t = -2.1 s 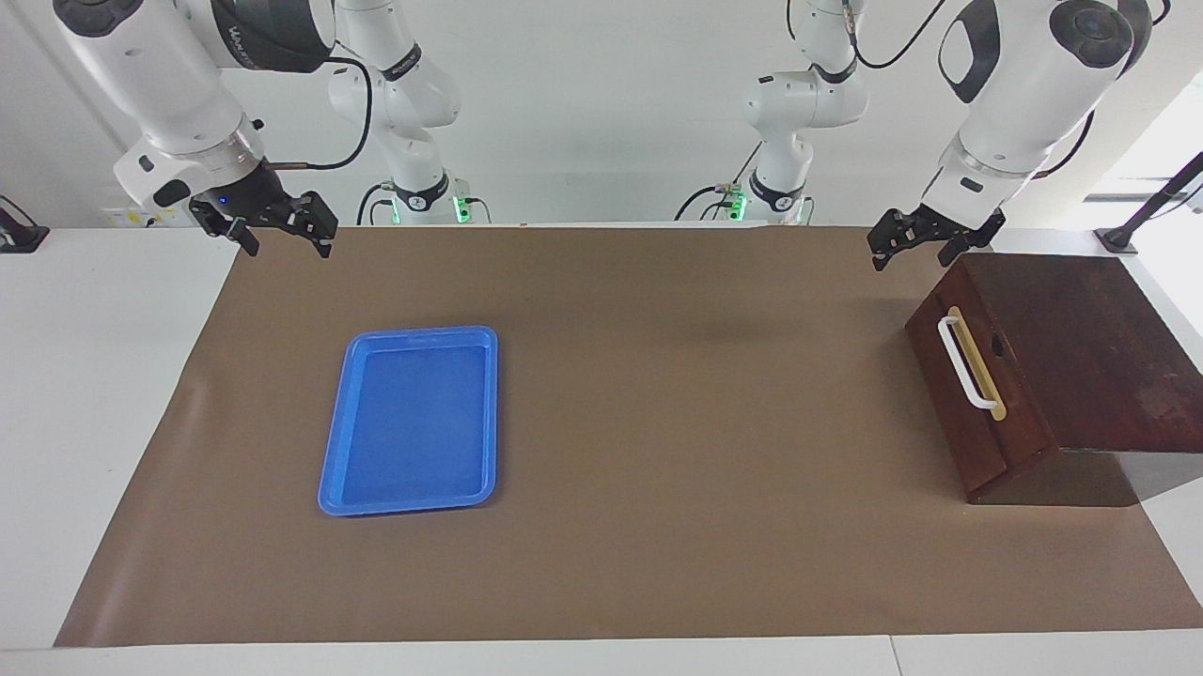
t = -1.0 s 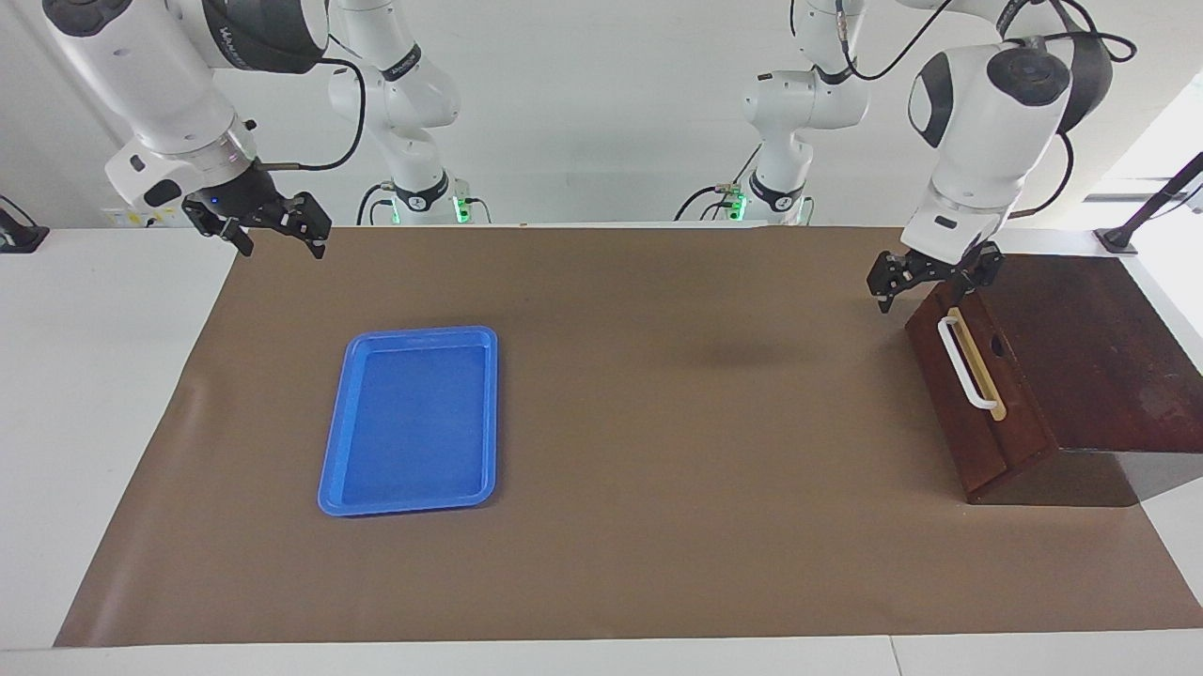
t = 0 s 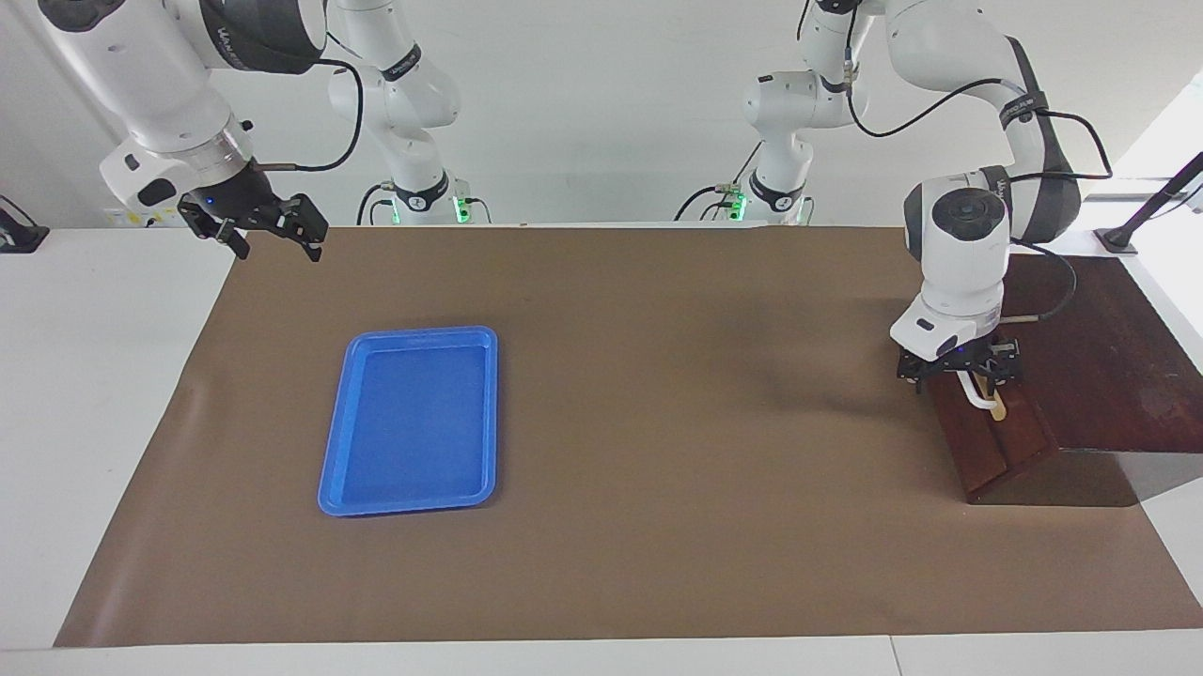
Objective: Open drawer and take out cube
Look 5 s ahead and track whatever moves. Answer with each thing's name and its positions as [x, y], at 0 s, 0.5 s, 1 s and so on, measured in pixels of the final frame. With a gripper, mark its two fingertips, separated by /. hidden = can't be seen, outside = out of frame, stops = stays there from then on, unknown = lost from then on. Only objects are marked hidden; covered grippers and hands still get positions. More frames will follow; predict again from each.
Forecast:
yellow cube: hidden hidden [917, 349] [912, 346] [902, 351] [902, 351] [901, 350] [898, 348] [896, 349] [867, 344] [730, 336]
wooden drawer with white handle: [1040, 370] [1040, 370] [953, 368] [940, 366] stops
robot's left gripper: [923, 390]/[989, 390] [908, 391]/[971, 392] [796, 397]/[853, 392] [791, 385]/[848, 377] [900, 371]/[950, 349] [933, 373]/[949, 330] [922, 371]/[927, 329] [915, 369]/[920, 327] [916, 370]/[916, 339] [904, 362]/[901, 336] [757, 352]/[749, 325]
robot's right gripper: [248, 254]/[315, 257] [248, 254]/[315, 257] [237, 256]/[305, 258] [234, 256]/[302, 257] [235, 257]/[303, 257] [237, 258]/[305, 258] [238, 261]/[306, 261] [319, 268]/[375, 281] [418, 272]/[458, 296] [460, 293]/[491, 323] [518, 303]/[538, 338]

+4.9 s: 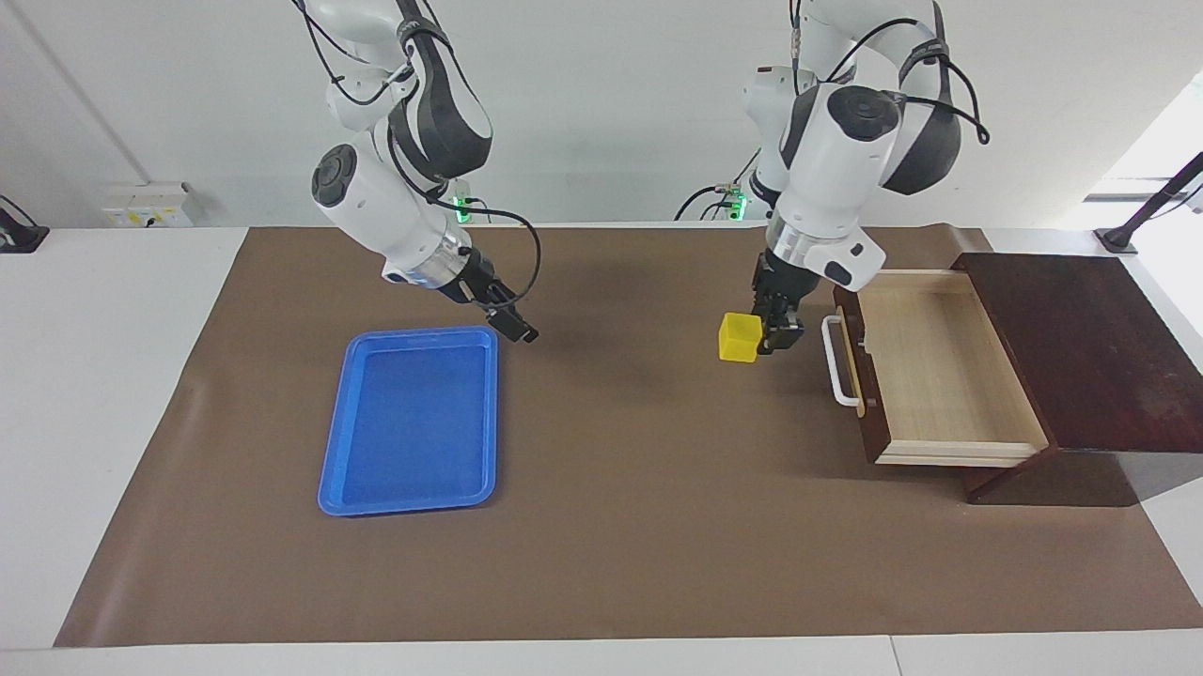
yellow cube: [741, 336] [653, 332] [621, 329] [604, 323] [605, 323] [605, 323] [603, 324] [576, 332] [472, 348] [440, 354] [448, 357]
wooden drawer with white handle: [936, 368] [936, 368] [936, 368] [936, 368] [936, 368] [936, 368] [936, 368] [937, 368] [942, 370] [964, 370] [1003, 370]
robot's left gripper: [771, 353]/[764, 326] [671, 345]/[662, 320] [637, 341]/[628, 318] [624, 335]/[616, 312] [625, 336]/[616, 313] [625, 336]/[617, 313] [629, 338]/[619, 313] [717, 374]/[695, 333] [858, 398]/[832, 355] [897, 400]/[878, 354] [956, 395]/[935, 350]
robot's right gripper: [510, 301]/[531, 335] [550, 304]/[564, 342] [576, 315]/[587, 355] [588, 314]/[596, 355] [599, 311]/[609, 351] [605, 315]/[613, 345] [607, 321]/[612, 344] [575, 331]/[578, 357] [473, 346]/[472, 373] [453, 350]/[453, 375] [459, 353]/[459, 378]

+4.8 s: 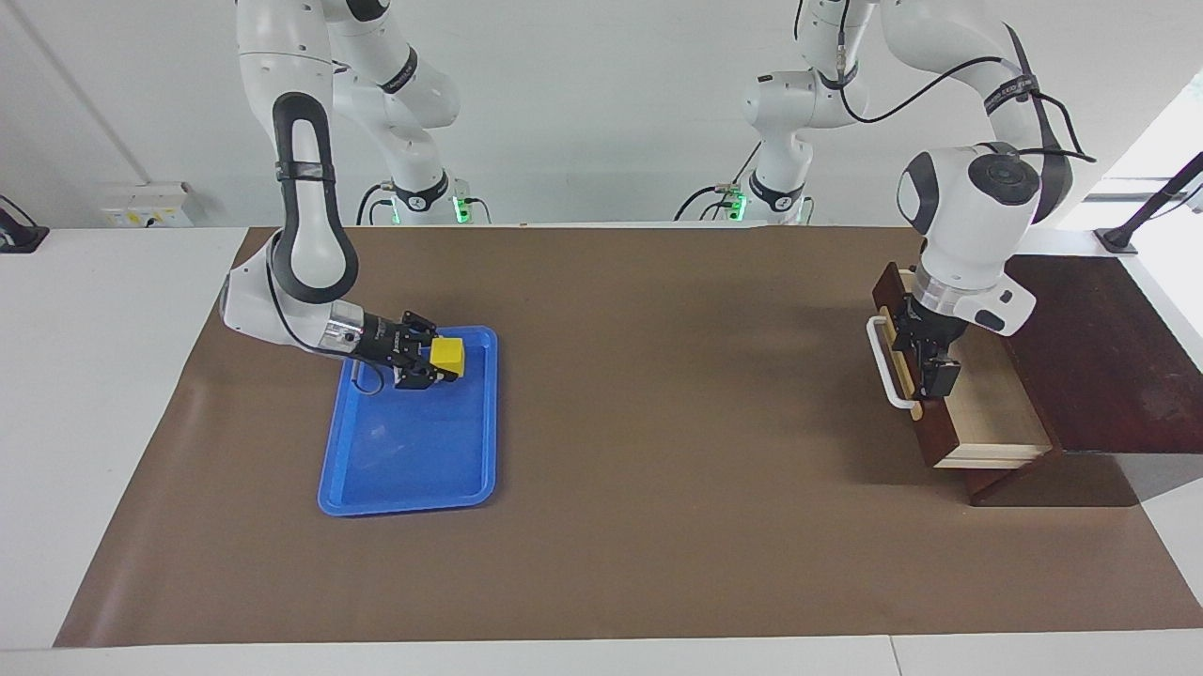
wooden drawer with white handle: [985, 370] [1034, 370] stops
robot's left gripper: [926, 397]/[906, 352] [995, 391]/[972, 346] [975, 391]/[960, 346] [905, 329]/[935, 294] [878, 289]/[931, 274] [877, 262]/[935, 256] stops
robot's right gripper: [457, 352]/[457, 376] [464, 352]/[465, 376] [478, 348]/[480, 372] [478, 349]/[480, 373] [472, 341]/[474, 380] [470, 345]/[472, 385] [474, 337]/[473, 382] [440, 311]/[447, 358] [327, 276]/[365, 302] [239, 260]/[307, 259] [227, 266]/[295, 264]

